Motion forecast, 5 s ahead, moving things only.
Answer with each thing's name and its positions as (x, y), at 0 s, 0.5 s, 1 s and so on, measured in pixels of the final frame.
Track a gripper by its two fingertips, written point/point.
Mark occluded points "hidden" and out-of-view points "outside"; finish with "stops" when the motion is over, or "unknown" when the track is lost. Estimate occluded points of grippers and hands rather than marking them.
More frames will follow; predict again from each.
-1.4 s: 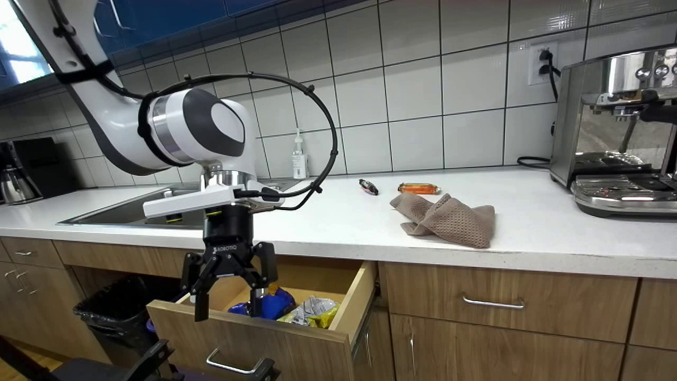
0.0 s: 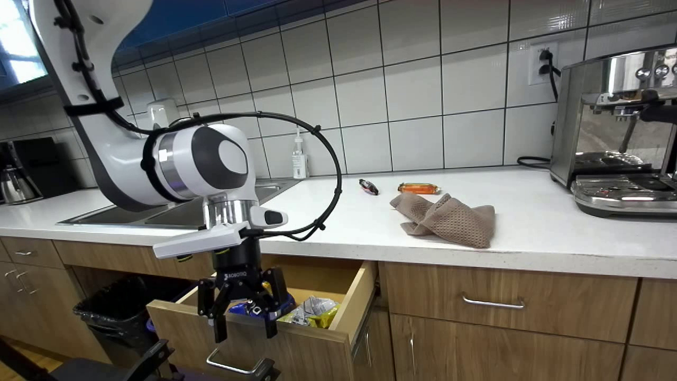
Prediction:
wooden drawer with metal handle: (271, 323) (273, 321) (277, 316) (280, 311) (283, 307) (286, 303) (290, 299) (294, 295) (298, 291) stops
blue snack bag: (264, 307) (267, 303) (274, 297) (279, 291) (283, 287) (288, 283) (292, 279) hidden hidden hidden hidden
yellow and silver snack bag: (311, 315) (315, 310) (321, 302) (327, 294) (331, 288) (335, 283) (338, 279) hidden hidden hidden hidden
gripper: (271, 336)/(222, 341) (279, 327)/(236, 331) (287, 319)/(246, 322) (295, 307)/(257, 310) (300, 303)/(262, 307) (305, 299)/(269, 302) (309, 293)/(274, 296) (314, 286)/(281, 288) (319, 279)/(287, 281) stops

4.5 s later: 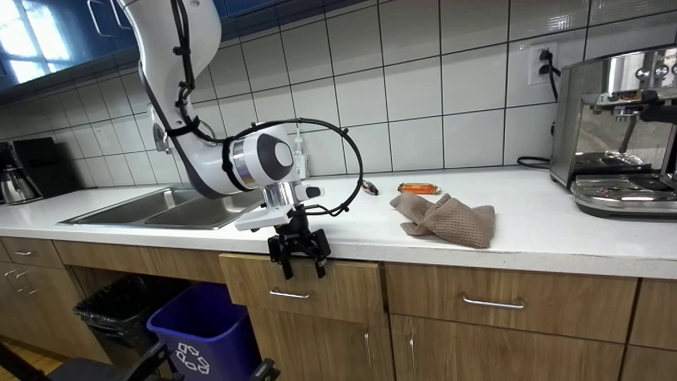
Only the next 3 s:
gripper: (321, 276)/(290, 279) (321, 276)/(290, 279) (315, 279)/(283, 281) (307, 273)/(275, 275) (299, 260)/(266, 262) (291, 241)/(258, 244) (277, 219)/(243, 224)

